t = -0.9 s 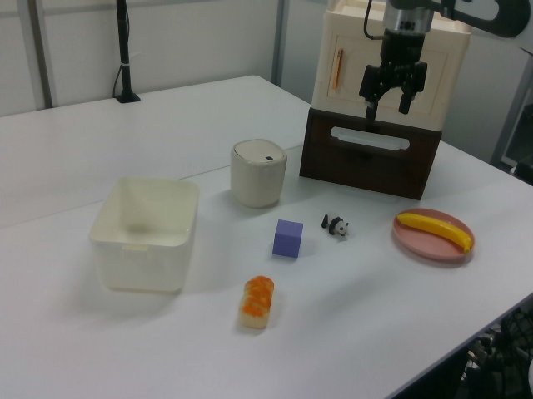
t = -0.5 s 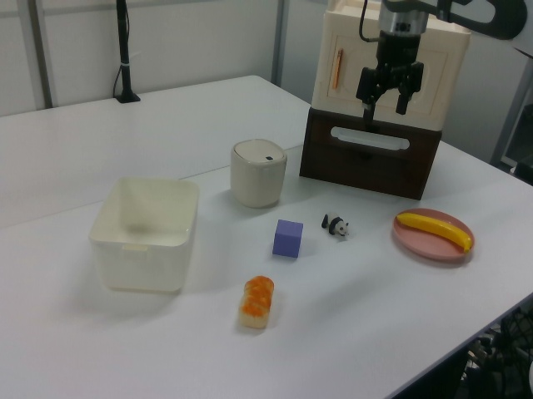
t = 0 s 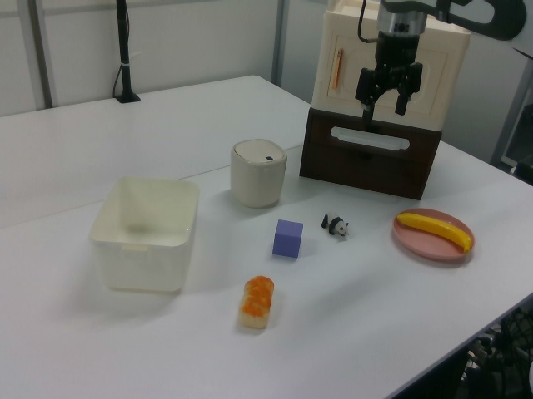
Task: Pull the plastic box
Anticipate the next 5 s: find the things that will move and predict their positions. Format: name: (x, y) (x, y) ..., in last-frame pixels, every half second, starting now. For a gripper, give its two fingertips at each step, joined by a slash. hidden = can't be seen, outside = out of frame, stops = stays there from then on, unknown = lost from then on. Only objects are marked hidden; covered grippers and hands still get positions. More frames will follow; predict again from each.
white plastic box: (146, 234) (146, 234) (146, 234) (146, 234) (146, 234) (146, 234) (146, 234) (148, 234) (168, 235) (179, 236) (181, 237)
gripper: (400, 114)/(369, 121) (400, 115)/(369, 121) (397, 116)/(368, 123) (367, 129)/(342, 138) (299, 141)/(283, 154) (235, 158)/(225, 177) (195, 184)/(187, 207) (186, 207)/(180, 232) (210, 204)/(208, 227) (223, 203)/(221, 225) (252, 154)/(239, 172)

